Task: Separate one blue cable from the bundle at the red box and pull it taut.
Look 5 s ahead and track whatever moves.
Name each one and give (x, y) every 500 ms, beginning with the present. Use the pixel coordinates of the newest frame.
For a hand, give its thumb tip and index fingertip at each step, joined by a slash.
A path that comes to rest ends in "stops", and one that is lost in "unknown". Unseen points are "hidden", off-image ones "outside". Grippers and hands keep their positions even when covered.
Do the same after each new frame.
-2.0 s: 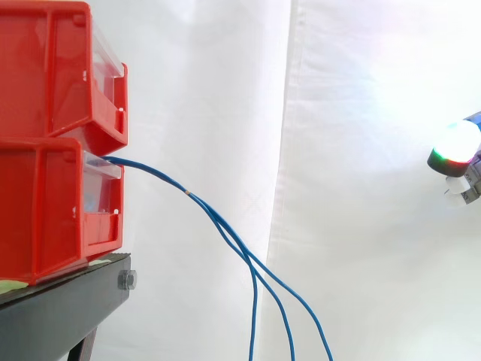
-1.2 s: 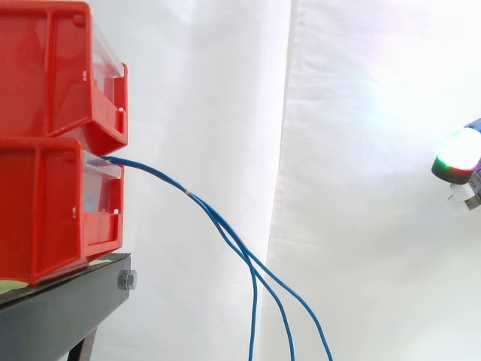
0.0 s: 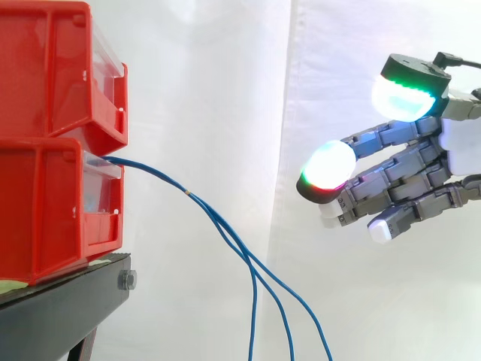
five-fingered robot hand: (387, 96)/(317, 179) (351, 134)/(280, 214) (315, 171)/(244, 249) (280, 204)/(211, 280) (254, 219)/(193, 293) (237, 207)/(185, 280) (228, 187)/(183, 261) (213, 195)/(171, 273) (203, 186)/(162, 265) (198, 167)/(158, 244) (200, 162)/(161, 236)

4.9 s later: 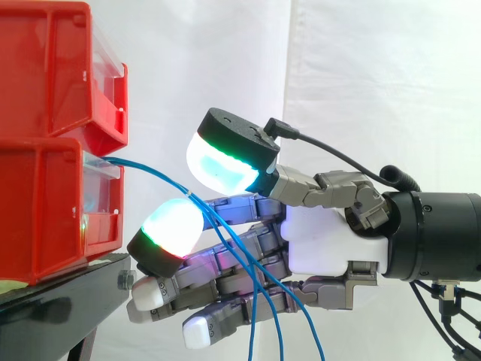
blue cable bundle: (239, 250) (243, 247) (246, 245) (243, 246) (249, 243) (275, 226) (260, 231) (264, 230) (268, 229) (263, 231) (263, 232)
five-fingered robot hand: (200, 162)/(160, 238) (202, 159)/(163, 228) (202, 159)/(160, 224) (198, 172)/(161, 225) (198, 172)/(165, 221) (208, 148)/(172, 204) (205, 154)/(173, 205) (206, 150)/(175, 206) (206, 145)/(177, 208) (202, 153)/(177, 207) (205, 154)/(178, 208)

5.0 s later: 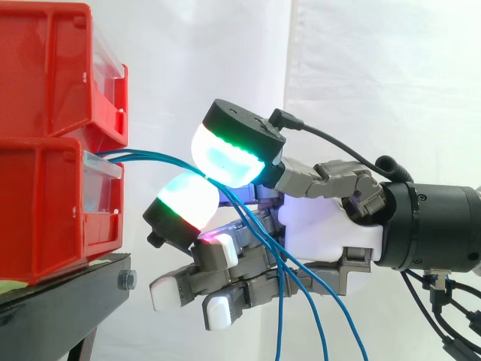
blue cable bundle: (263, 232) (262, 233) (271, 224) (274, 216) (266, 222) (264, 228) (281, 220) (282, 219) (275, 225) (271, 230) (271, 231)
five-fingered robot hand: (205, 154)/(178, 208) (211, 160)/(179, 207) (212, 147)/(180, 196) (208, 135)/(178, 187) (202, 144)/(176, 192) (209, 149)/(183, 193) (218, 153)/(189, 193) (212, 137)/(188, 194) (210, 143)/(190, 198) (212, 152)/(192, 204) (216, 159)/(193, 205)

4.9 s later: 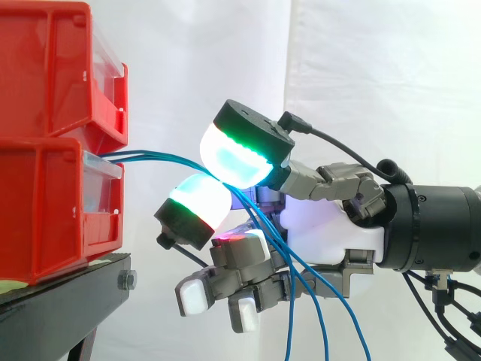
five-fingered robot hand: (213, 155)/(192, 205) (224, 175)/(194, 206) (216, 163)/(192, 206) (212, 158)/(191, 206) (217, 164)/(193, 207) (217, 161)/(196, 208) (213, 153)/(198, 208) (221, 164)/(201, 210) (214, 148)/(195, 210) (211, 155)/(195, 212) (224, 155)/(197, 214)

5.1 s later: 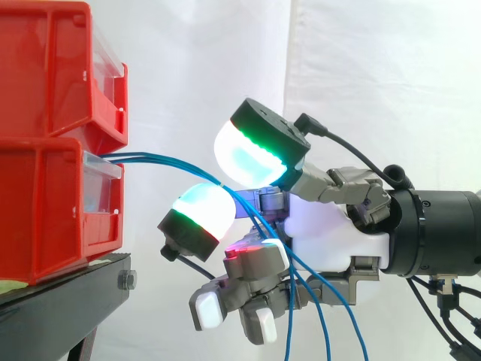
blue cable bundle: (270, 232) (274, 228) (278, 224) (277, 228) (278, 226) (276, 226) (273, 225) (274, 224) (274, 226) (265, 231) (262, 234)
five-fingered robot hand: (227, 154)/(197, 214) (219, 153)/(198, 211) (212, 151)/(198, 207) (217, 156)/(201, 209) (221, 152)/(199, 204) (219, 141)/(194, 203) (209, 149)/(191, 204) (213, 149)/(194, 201) (229, 155)/(194, 204) (216, 145)/(186, 208) (216, 164)/(187, 209)

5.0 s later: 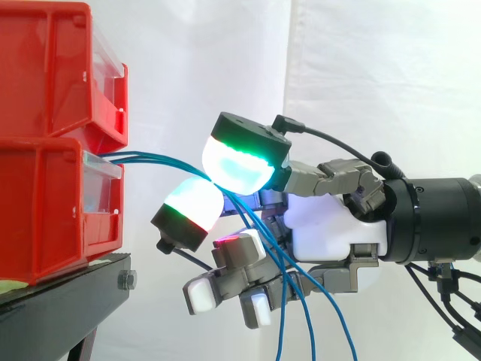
blue cable bundle: (262, 234) (263, 234) (264, 235) (267, 233) (273, 229) (282, 217) stops
five-fingered robot hand: (216, 164)/(187, 209) (212, 153)/(188, 212) (208, 141)/(189, 214) (215, 164)/(191, 210) (224, 163)/(196, 207) (214, 141)/(201, 197) (218, 147)/(204, 196) (213, 147)/(205, 198) (208, 146)/(205, 200) (210, 143)/(204, 199) (213, 145)/(203, 198)

